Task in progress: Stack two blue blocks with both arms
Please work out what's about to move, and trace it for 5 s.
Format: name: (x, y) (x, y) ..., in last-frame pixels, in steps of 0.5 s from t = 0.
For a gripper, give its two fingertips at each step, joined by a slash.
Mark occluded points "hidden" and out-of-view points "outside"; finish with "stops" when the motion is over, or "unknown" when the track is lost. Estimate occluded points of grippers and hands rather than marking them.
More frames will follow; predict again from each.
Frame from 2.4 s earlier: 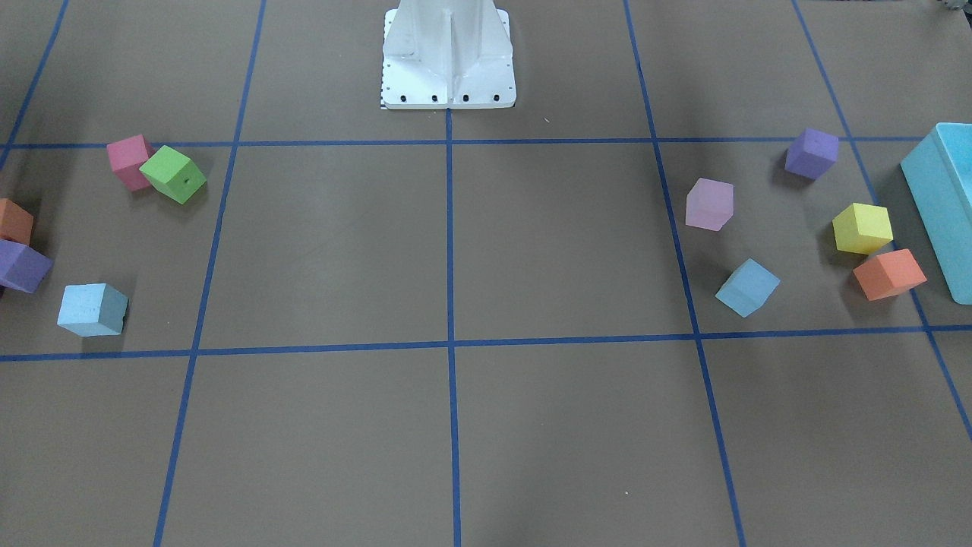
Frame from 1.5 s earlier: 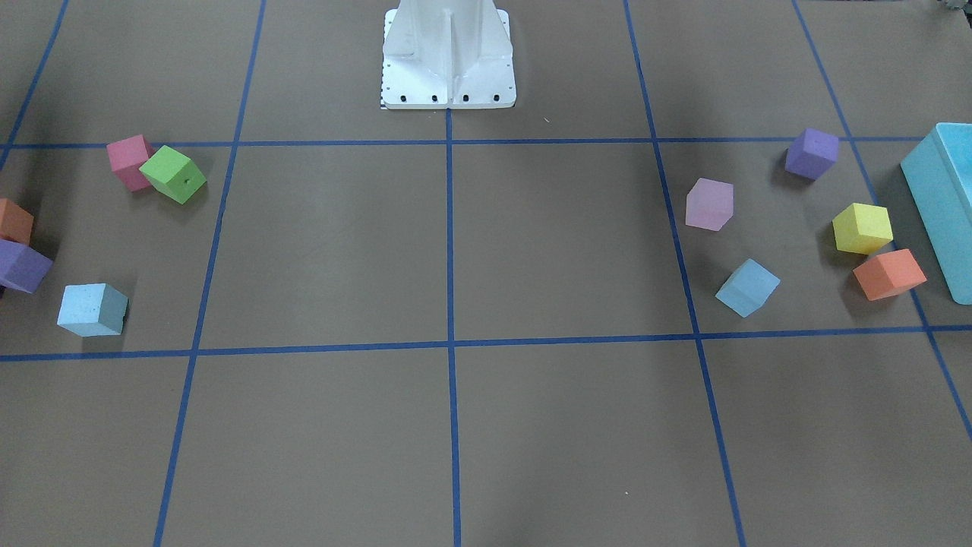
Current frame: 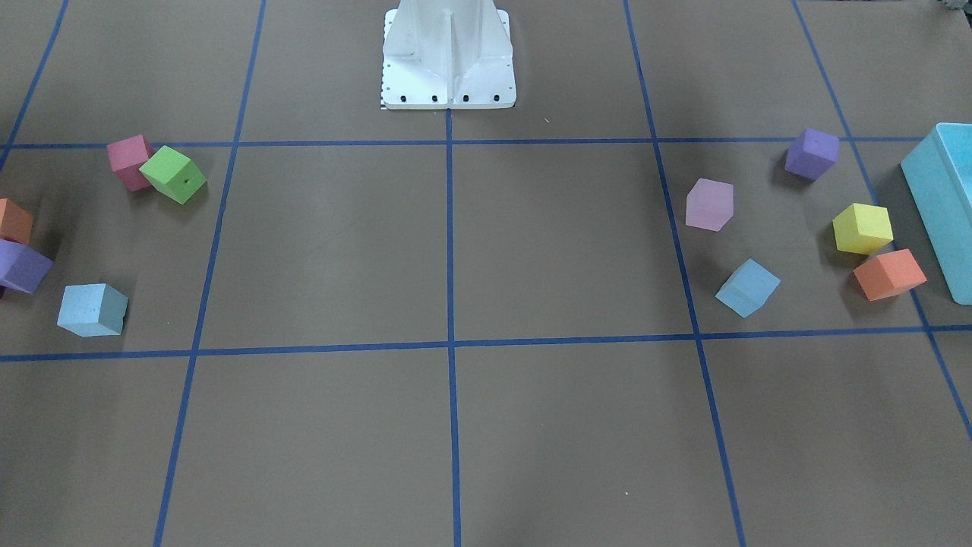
light blue block: (93, 310) (93, 310) (90, 311) (102, 318) (152, 335) (263, 310) (403, 267) (465, 248) (452, 256) (446, 258) (444, 258)
robot's right gripper: (51, 284)/outside (105, 302)/(41, 315) (109, 304)/(47, 316) (116, 304)/(64, 314) (158, 325)/(121, 336) (318, 318)/(282, 328) (458, 258)/(424, 258) (482, 249)/(450, 247) (470, 260)/(437, 258) (471, 259)/(424, 256) (478, 253)/(424, 251)

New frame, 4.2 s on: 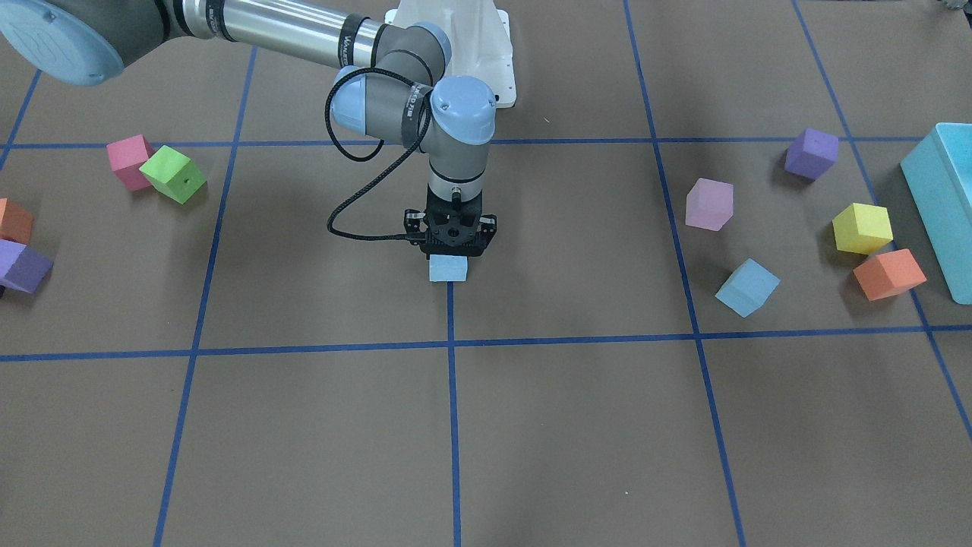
robot's left gripper: outside outside outside outside outside outside/(941, 234) (896, 285)/(842, 245) (845, 297)/(797, 256) (807, 304)/(760, 266) (784, 306)/(740, 270) (772, 306)/(729, 271)
robot's right gripper: (465, 261)/(433, 259) (476, 256)/(424, 253) (466, 260)/(409, 260) (352, 295)/(284, 300) (173, 324)/(94, 332) outside outside outside outside stops

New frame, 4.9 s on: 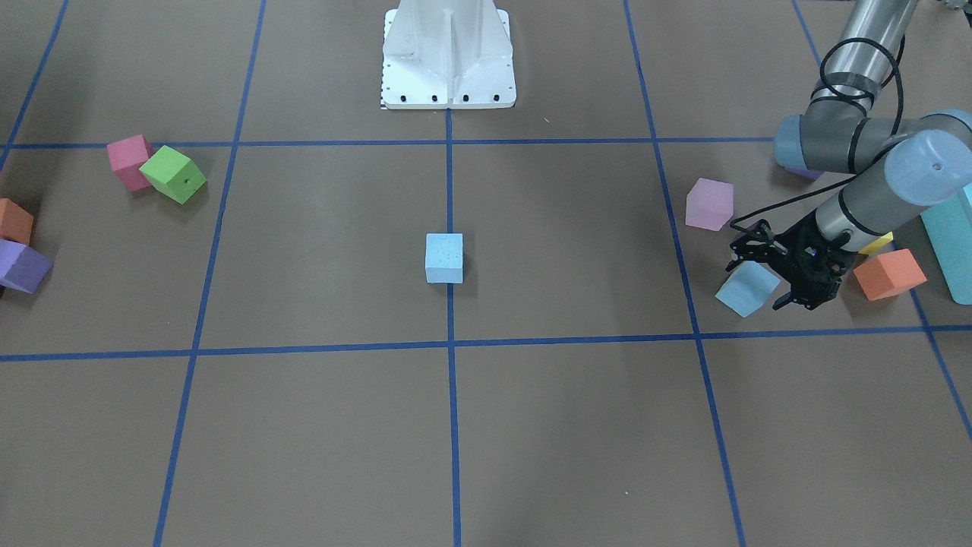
light blue block: (747, 287) (744, 289) (740, 292) (704, 294) (592, 296) (520, 267) (450, 237) (440, 237) stops
robot's left gripper: (773, 306)/(730, 270) (771, 306)/(729, 272) (758, 303)/(730, 282) (724, 310)/(697, 293) (619, 304)/(587, 296) (491, 238)/(458, 235) (453, 230)/(421, 228) (461, 235)/(429, 233) (458, 242)/(427, 239) (463, 245)/(421, 241) (468, 244)/(411, 237)

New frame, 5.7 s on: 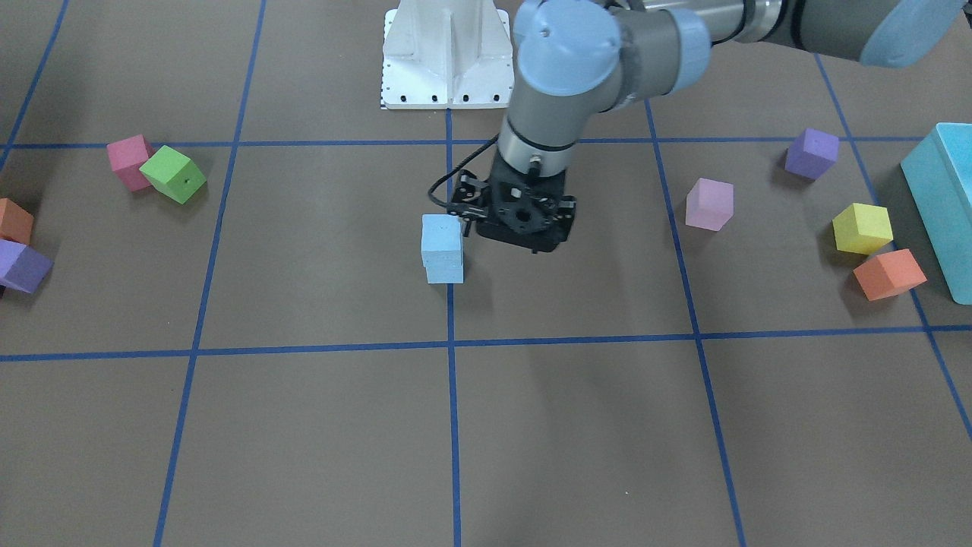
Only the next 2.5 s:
robot's left gripper: (625, 260)/(563, 238) (886, 277)/(819, 243) outside outside outside outside

